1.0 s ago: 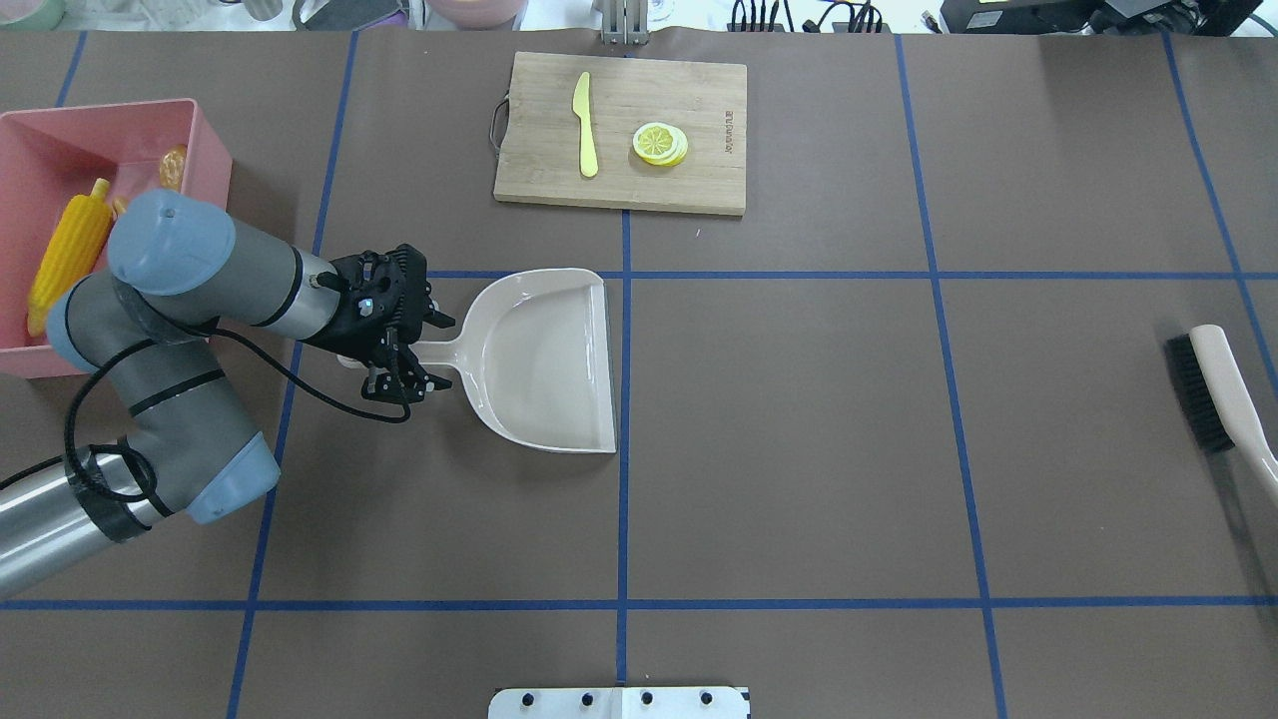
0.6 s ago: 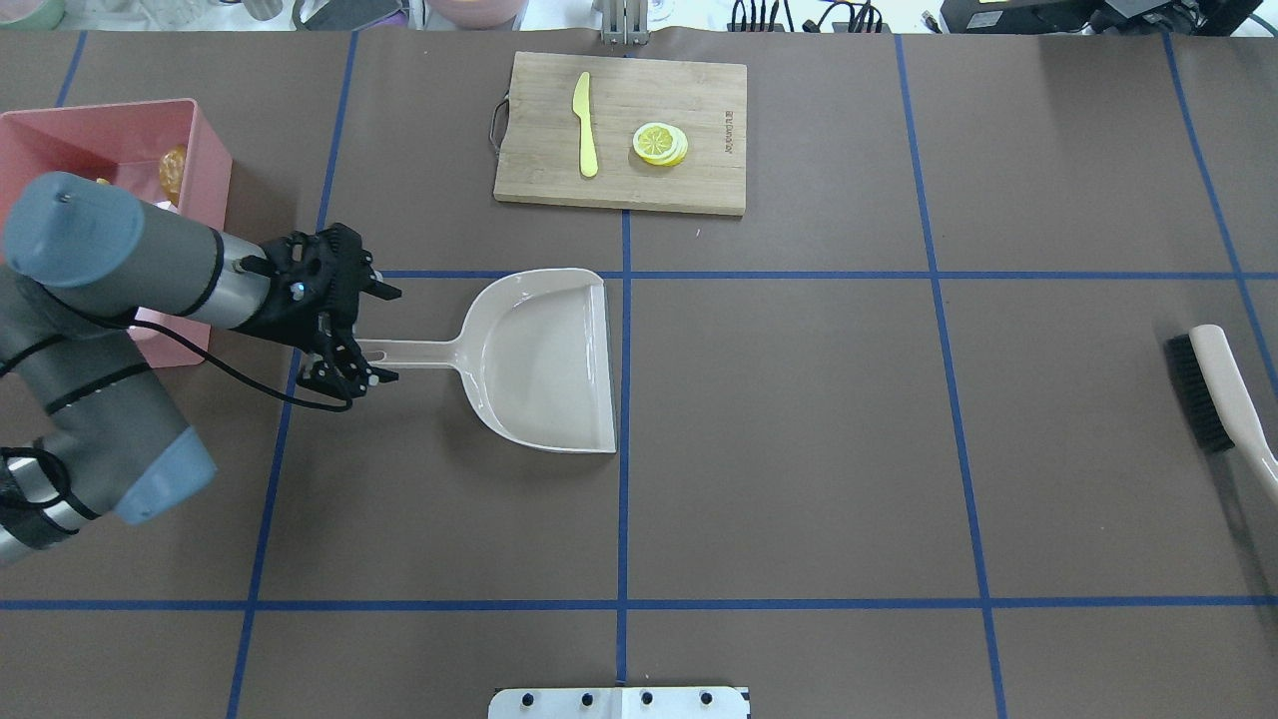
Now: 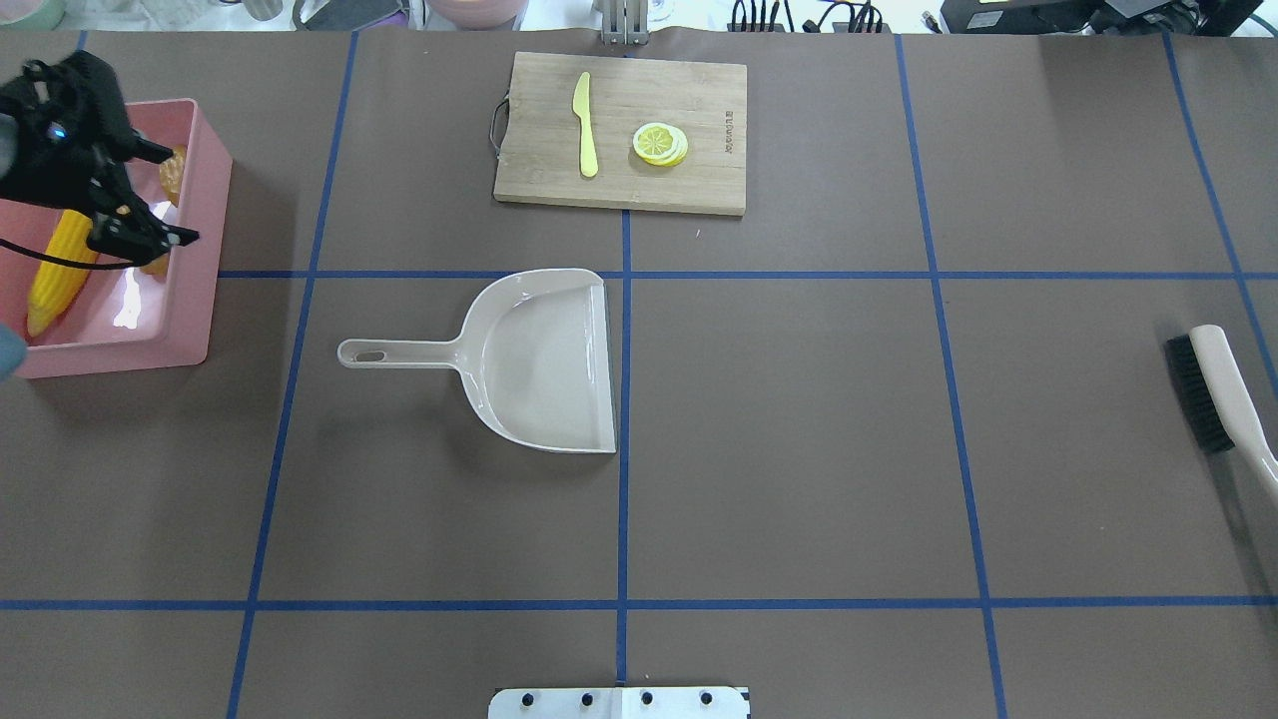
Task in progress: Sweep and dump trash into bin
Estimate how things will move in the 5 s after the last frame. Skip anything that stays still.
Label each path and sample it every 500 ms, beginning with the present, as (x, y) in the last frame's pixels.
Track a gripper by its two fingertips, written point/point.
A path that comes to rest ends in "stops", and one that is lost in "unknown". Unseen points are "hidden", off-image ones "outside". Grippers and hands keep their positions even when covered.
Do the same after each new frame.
robot's left gripper: (168, 163)/(192, 239) outside outside outside outside outside outside outside stops

